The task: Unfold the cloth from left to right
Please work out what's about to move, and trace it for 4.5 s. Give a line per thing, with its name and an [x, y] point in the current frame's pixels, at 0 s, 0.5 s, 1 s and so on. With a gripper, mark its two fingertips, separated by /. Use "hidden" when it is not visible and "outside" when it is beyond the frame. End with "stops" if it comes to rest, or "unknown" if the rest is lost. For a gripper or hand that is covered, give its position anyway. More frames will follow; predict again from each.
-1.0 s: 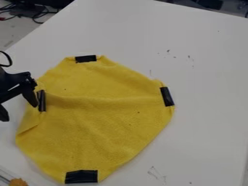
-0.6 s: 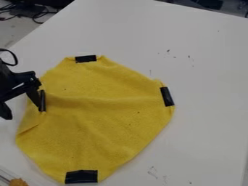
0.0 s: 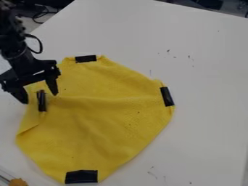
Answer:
yellow cloth with black tape: [89, 118] [89, 118] [91, 118] [91, 118] [90, 118] [87, 118] [80, 118] [75, 118] stops
black robot gripper: [56, 95]/[26, 104] [61, 102]/[36, 110] [53, 107]/[43, 110] [48, 108]/[44, 109] [37, 102]/[34, 104] [23, 108]/[19, 110] [12, 116]/[8, 118] [6, 119]/[3, 121] [4, 112]/[1, 121] [6, 102]/[0, 115]

